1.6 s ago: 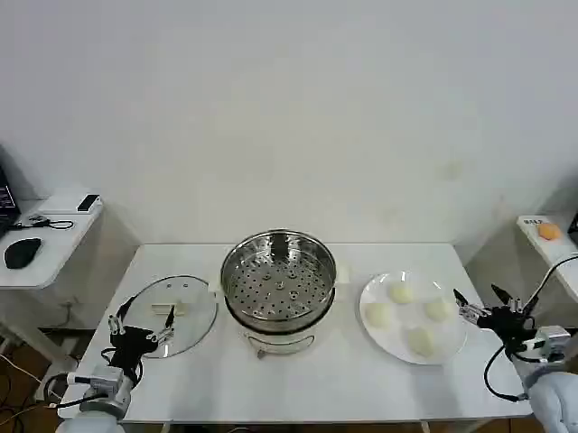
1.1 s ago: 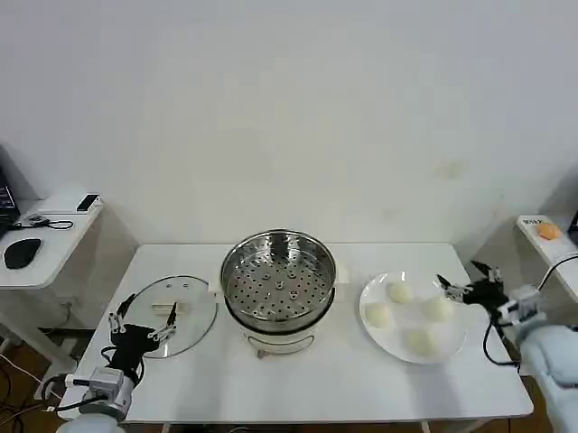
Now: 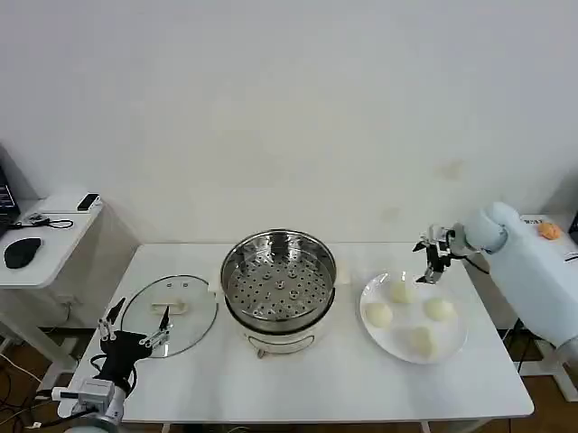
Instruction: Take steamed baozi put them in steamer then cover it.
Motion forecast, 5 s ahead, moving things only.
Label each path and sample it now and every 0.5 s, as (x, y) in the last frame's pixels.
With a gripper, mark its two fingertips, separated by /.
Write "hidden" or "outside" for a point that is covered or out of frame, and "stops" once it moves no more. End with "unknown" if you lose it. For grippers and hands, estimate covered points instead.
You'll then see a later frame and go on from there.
white baozi: (402, 292) (402, 292) (402, 292) (401, 291) (399, 290) (404, 279) (371, 225) (303, 217) (295, 230) (287, 243) (282, 254)
robot's left gripper: (130, 295)/(168, 303) (128, 300)/(167, 307) (130, 302)/(168, 309) (133, 305)/(170, 312) (134, 307)/(170, 314) (135, 306)/(172, 313) (138, 304)/(175, 312) (130, 306)/(168, 314) (125, 313)/(164, 320) stops
robot's right gripper: (414, 286)/(411, 260) (410, 298)/(405, 274) (402, 305)/(397, 281) (398, 306)/(394, 282) (399, 305)/(395, 283) (401, 282)/(397, 259) (353, 232)/(348, 207) (294, 239)/(278, 216) (297, 249)/(271, 238) (301, 255)/(274, 251) (291, 265)/(266, 260)

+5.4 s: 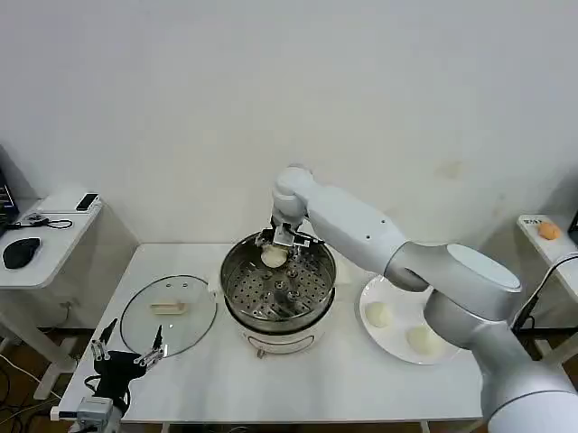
robot's left gripper: (123, 315)/(162, 321) (122, 318)/(161, 324) (127, 313)/(165, 319) (134, 305)/(173, 312) (136, 305)/(176, 313) (135, 310)/(175, 317) stops
robot's right gripper: (286, 265)/(260, 259) (287, 262)/(260, 254) (295, 236)/(272, 215) (366, 236)/(357, 206) (404, 286)/(400, 257) (394, 323)/(389, 296) (384, 331)/(380, 304) (380, 328)/(376, 302) (377, 327)/(373, 302) (375, 327)/(372, 304) (377, 322)/(374, 301)

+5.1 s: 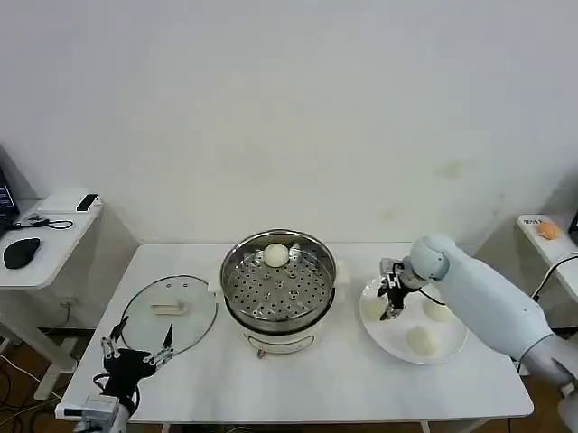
white baozi: (377, 308) (378, 281) (340, 245) (287, 245) (258, 263) (247, 277) (250, 281) stops
robot's left gripper: (134, 313)/(173, 320) (136, 307)/(175, 314) (137, 305)/(175, 312) (137, 303)/(176, 309) (135, 302)/(174, 308) (133, 303)/(173, 308) (133, 303)/(172, 309) (133, 301)/(172, 306) (136, 303)/(175, 309) stops
robot's right gripper: (378, 320)/(375, 299) (374, 287)/(370, 265) (334, 252)/(329, 228) (277, 263)/(271, 239) (252, 285)/(246, 263) (247, 292)/(241, 270) (249, 293)/(243, 267) (271, 277)/(264, 250) (361, 274)/(354, 245) (416, 317)/(407, 288) (430, 344)/(420, 316)

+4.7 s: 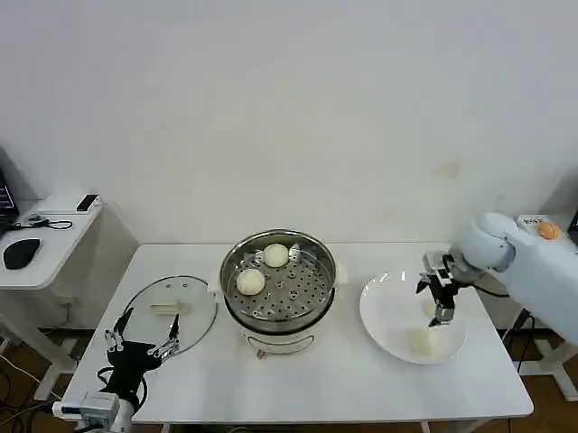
white baozi: (422, 340) (422, 340) (422, 340) (422, 340) (422, 340) (426, 340) (433, 334) (419, 299) (372, 250) (311, 244) (281, 260)
robot's left gripper: (138, 304)/(178, 310) (136, 305)/(176, 311) (138, 306)/(176, 312) (138, 308)/(176, 314) (139, 309)/(177, 314) (140, 309)/(178, 315) (144, 309)/(182, 314) (144, 306)/(182, 311) (139, 304)/(177, 309) (129, 299)/(169, 303) (119, 299)/(161, 302)
robot's right gripper: (425, 331)/(416, 302) (427, 347)/(418, 319) (424, 354)/(415, 327) (425, 356)/(416, 329) (427, 357)/(418, 332) (429, 356)/(421, 332) (437, 349)/(429, 326) (423, 313)/(415, 289) (373, 259)/(365, 235) (307, 254)/(293, 231) (292, 276)/(269, 260)

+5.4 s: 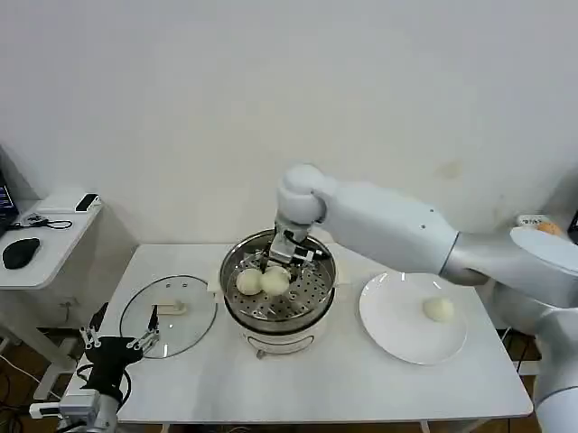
white baozi: (275, 281) (267, 296) (267, 304) stops
robot's left gripper: (113, 299)/(155, 301) (111, 298)/(153, 300) (111, 298)/(153, 300) (113, 299)/(154, 301) (118, 297)/(159, 299) (131, 292)/(171, 296) (138, 292)/(178, 298) (138, 295)/(177, 300) (132, 298)/(171, 302) (131, 301)/(169, 305) (129, 302)/(167, 306)
robot's right gripper: (288, 291)/(262, 282) (281, 304)/(254, 299) (281, 313)/(254, 310) (284, 316)/(252, 311) (288, 293)/(256, 284) (344, 267)/(325, 240) (418, 293)/(410, 264) (444, 315)/(440, 287) (439, 315)/(436, 288) (435, 317)/(431, 291) (437, 321)/(433, 296)

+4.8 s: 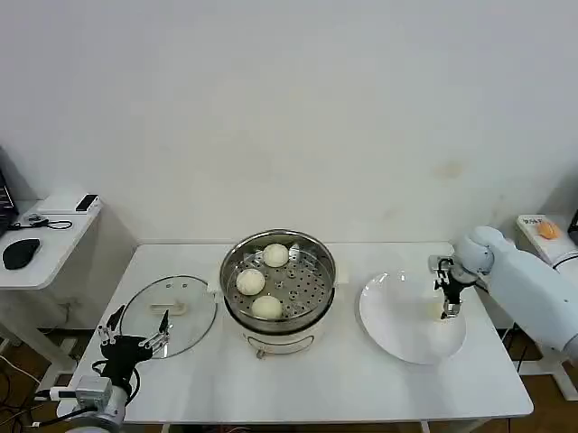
white baozi: (439, 309) (439, 309) (438, 309) (437, 304) (407, 274) (346, 242) (302, 242) (298, 264) (300, 274) (303, 278) (303, 278)
robot's left gripper: (129, 302)/(167, 306) (129, 303)/(167, 307) (130, 303)/(167, 307) (131, 303)/(168, 307) (132, 301)/(169, 304) (130, 295)/(168, 299) (131, 291)/(169, 295) (130, 287)/(169, 291) stops
robot's right gripper: (437, 319)/(433, 294) (437, 322)/(432, 298) (436, 322)/(432, 302) (438, 318)/(435, 298) (407, 288)/(404, 268) (346, 254)/(344, 233) (298, 258)/(295, 236) (298, 281)/(294, 260) (303, 292)/(298, 269) (300, 286)/(296, 260) (299, 238)/(299, 208)

